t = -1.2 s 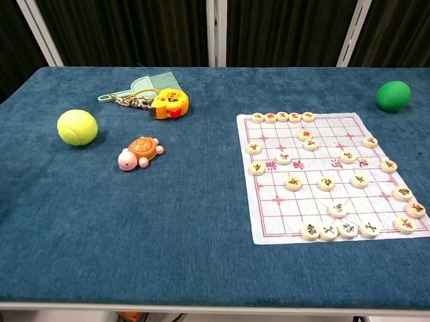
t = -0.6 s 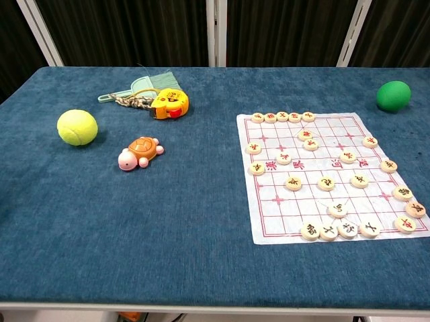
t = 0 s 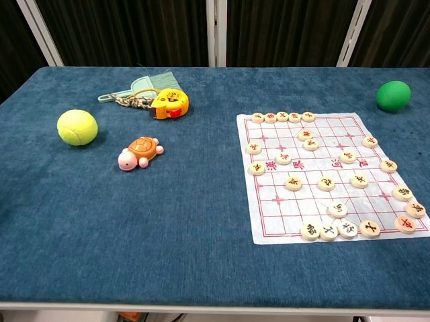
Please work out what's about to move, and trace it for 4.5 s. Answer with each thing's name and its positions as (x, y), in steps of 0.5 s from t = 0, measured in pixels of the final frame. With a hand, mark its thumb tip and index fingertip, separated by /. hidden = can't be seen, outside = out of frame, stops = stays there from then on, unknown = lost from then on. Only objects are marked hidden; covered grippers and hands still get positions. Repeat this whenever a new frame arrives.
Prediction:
wooden xiangqi piece with black horse character: (338, 209) (338, 209) (338, 209) (338, 209) (338, 209) (339, 209) (345, 197) (349, 178) stops
black and silver robot hand: outside (415, 179)/(367, 126) (382, 202)/(320, 155) (361, 206)/(305, 171) (353, 212)/(308, 187) (349, 215)/(320, 199) (352, 203)/(335, 192) (355, 184)/(339, 172) (356, 185)/(335, 168) (374, 170)/(338, 132)

